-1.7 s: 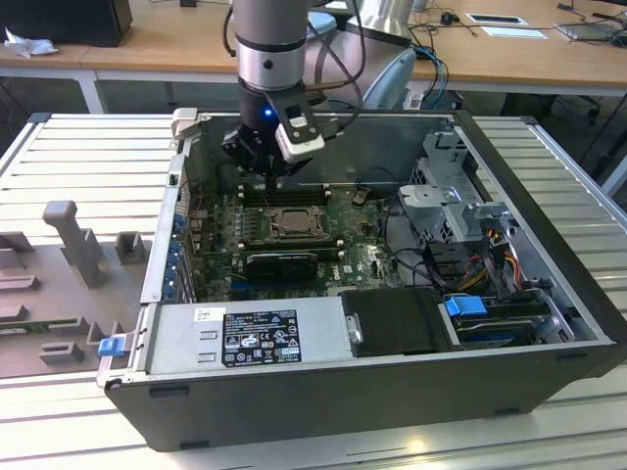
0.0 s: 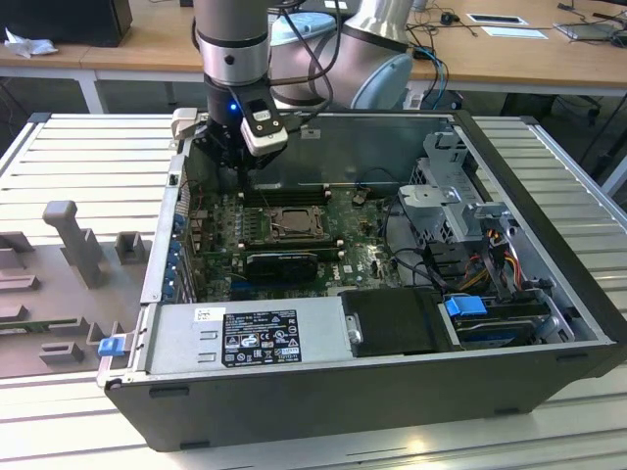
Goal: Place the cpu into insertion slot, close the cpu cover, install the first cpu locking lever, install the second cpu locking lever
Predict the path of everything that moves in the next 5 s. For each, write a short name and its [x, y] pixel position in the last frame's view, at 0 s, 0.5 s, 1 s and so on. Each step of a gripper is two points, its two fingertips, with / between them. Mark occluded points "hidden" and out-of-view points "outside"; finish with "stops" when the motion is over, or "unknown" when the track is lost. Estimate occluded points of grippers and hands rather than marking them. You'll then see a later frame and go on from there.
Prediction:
first metal CPU locking lever: [265, 200] [266, 198] [266, 196] [266, 195] [276, 196] [285, 198] [291, 199] stops
gripper: [245, 188]/[245, 188] [245, 184]/[245, 184] [248, 183]/[247, 183] [256, 183]/[256, 183] [264, 183]/[264, 183] [270, 185]/[270, 185] [284, 186]/[284, 186] [287, 193]/[287, 193] [287, 194]/[287, 194] [291, 193]/[291, 193] [294, 193]/[294, 193]

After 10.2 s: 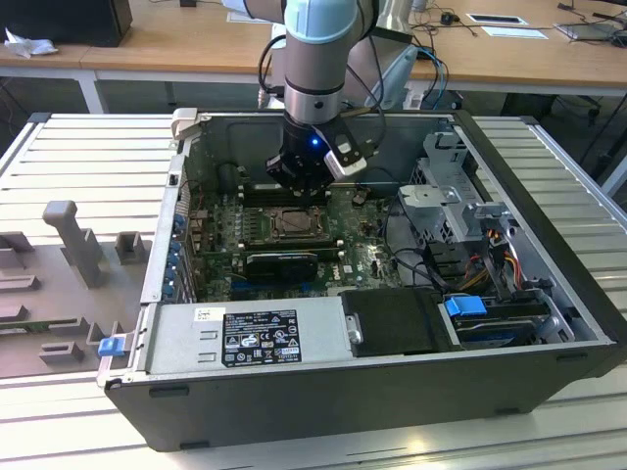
gripper: [304, 206]/[304, 206] [304, 202]/[304, 202] [305, 197]/[305, 197] [305, 198]/[305, 198] [305, 199]/[305, 199] [305, 199]/[305, 199] [305, 201]/[305, 201] [306, 202]/[305, 202] [307, 188]/[307, 188] [308, 190]/[307, 190] [309, 199]/[309, 199]

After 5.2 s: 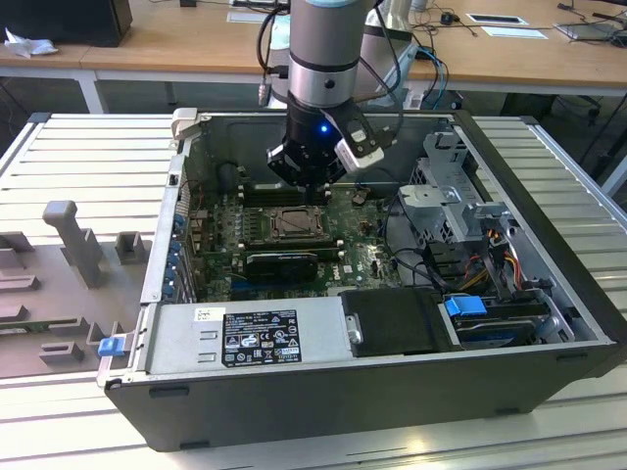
gripper: [309, 203]/[309, 203] [310, 210]/[310, 210] [310, 221]/[310, 221] [302, 221]/[302, 221] [294, 225]/[293, 225] [286, 230]/[286, 230] [281, 233]/[280, 233] [279, 234]/[279, 234] [277, 238]/[277, 238] [273, 240]/[273, 240] [271, 240]/[271, 240]

